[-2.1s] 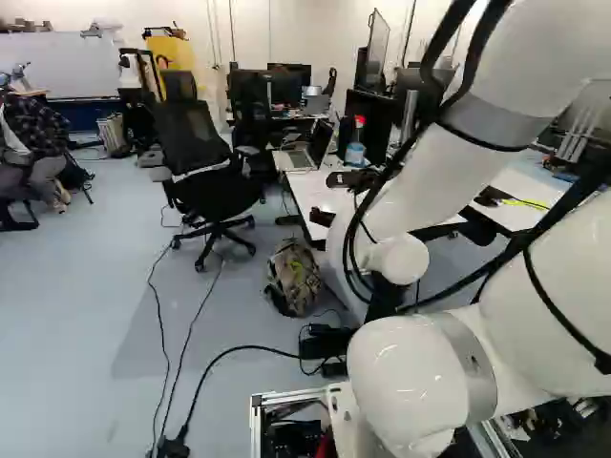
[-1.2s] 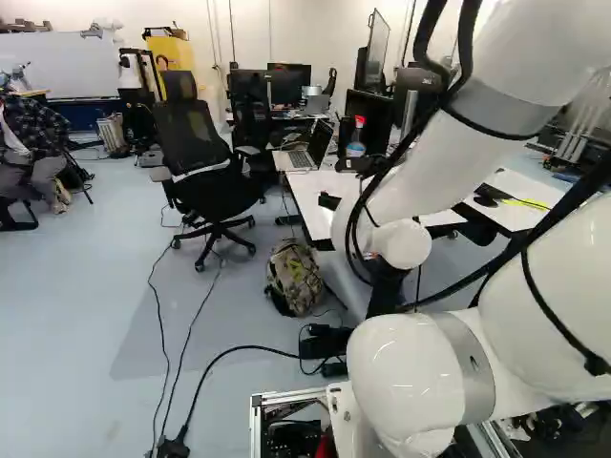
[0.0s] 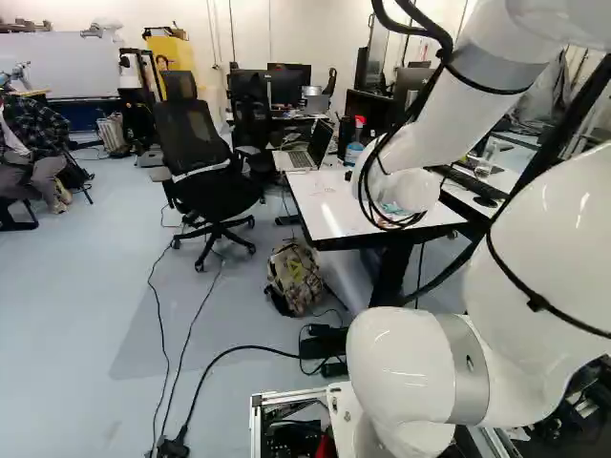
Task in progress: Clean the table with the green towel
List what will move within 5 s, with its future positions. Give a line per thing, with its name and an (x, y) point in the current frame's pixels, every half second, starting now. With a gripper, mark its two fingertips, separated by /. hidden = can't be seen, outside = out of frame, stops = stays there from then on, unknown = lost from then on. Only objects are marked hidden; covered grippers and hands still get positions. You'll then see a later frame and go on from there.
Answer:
green towel: (398, 199) (398, 199) (398, 199) (398, 199) (398, 199) (398, 199) (398, 199) (397, 198) (396, 195) (394, 192) (384, 186)
robot's right gripper: (352, 176)/(392, 179) (362, 175)/(401, 180) (369, 176)/(408, 184) (373, 177)/(410, 188) (374, 179)/(410, 192) (378, 183)/(412, 196) (382, 188)/(415, 200) (389, 193)/(405, 199) (395, 195)/(400, 196) (393, 186)/(398, 188) (384, 177)/(388, 179)

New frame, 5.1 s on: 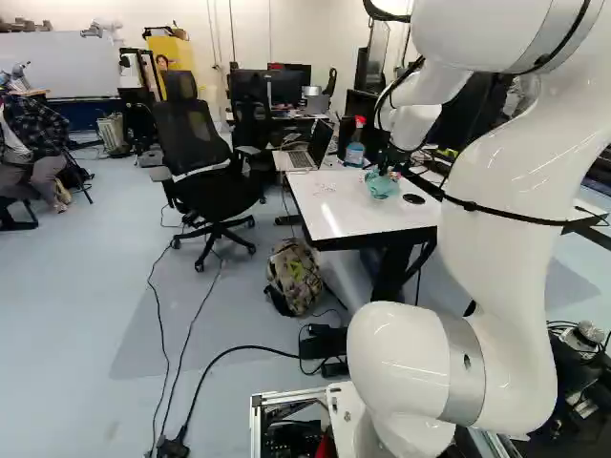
green towel: (382, 185) (369, 185) (358, 185) (344, 183) (337, 189) (336, 197) (336, 197) (335, 199) (332, 199) (324, 194) (316, 191)
robot's right gripper: (381, 177)/(386, 179) (369, 178)/(373, 179) (356, 177)/(361, 179) (342, 176)/(347, 177) (335, 181)/(340, 182) (334, 189)/(339, 190) (334, 192)/(339, 193) (333, 198)/(338, 199) (330, 197)/(335, 198) (320, 192)/(325, 193) (310, 188)/(314, 188)

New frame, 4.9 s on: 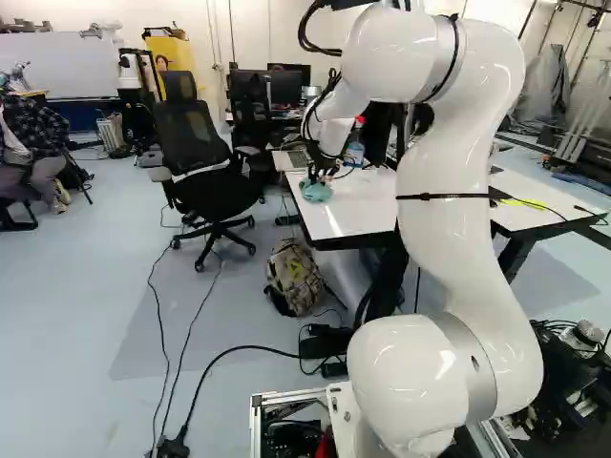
green towel: (316, 190) (316, 193) (319, 195) (328, 192) (327, 188) (318, 186) (310, 188) (313, 193) (320, 197) (327, 198) (327, 198)
robot's right gripper: (312, 188)/(316, 189) (308, 191)/(313, 192) (318, 194)/(322, 195) (327, 191)/(331, 192) (324, 185)/(329, 186) (315, 183)/(319, 184) (305, 185)/(309, 186) (308, 191)/(312, 191) (317, 195)/(322, 196) (326, 196)/(331, 197) (324, 191)/(329, 192)

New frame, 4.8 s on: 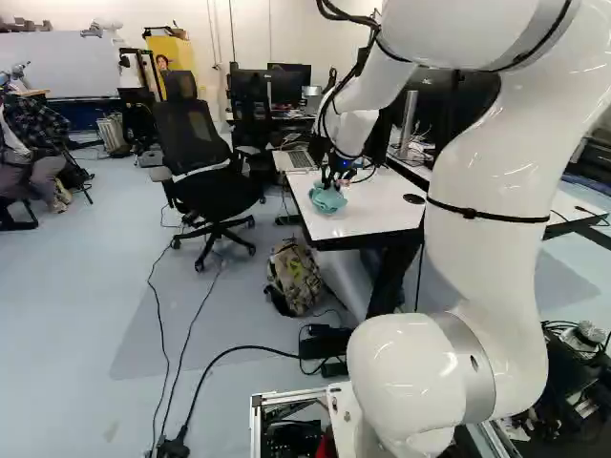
green towel: (327, 198) (327, 198) (327, 197) (330, 194) (333, 192) (335, 190) (335, 191) (333, 190) (324, 186) (313, 186) (309, 188)
robot's right gripper: (325, 192)/(330, 193) (323, 192)/(328, 193) (323, 192)/(328, 192) (328, 187)/(333, 188) (331, 182)/(336, 183) (333, 185)/(337, 186) (332, 188)/(337, 189) (331, 187)/(335, 188) (321, 182)/(325, 183) (310, 181)/(314, 182) (305, 185)/(310, 186)

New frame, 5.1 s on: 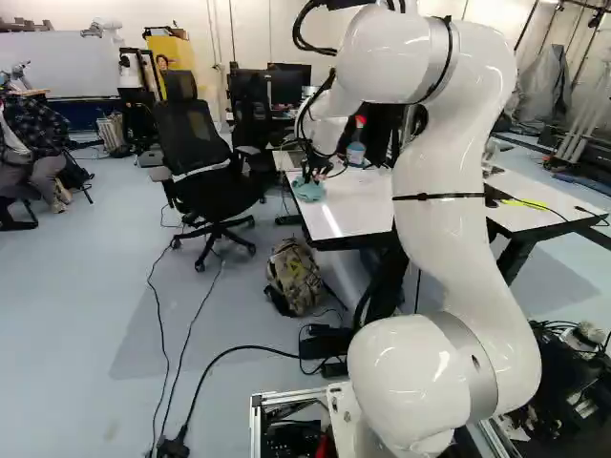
green towel: (308, 189) (318, 193) (331, 194) (341, 195) (347, 195) (352, 196) (356, 192) (359, 185) stops
robot's right gripper: (306, 186)/(310, 186) (315, 189)/(320, 190) (328, 190)/(332, 191) (340, 189)/(345, 191) (348, 194)/(353, 195) (351, 193)/(356, 195) (354, 184)/(359, 185) (357, 178)/(362, 180) (359, 173)/(364, 174) (360, 173)/(365, 174) (359, 180)/(364, 181)

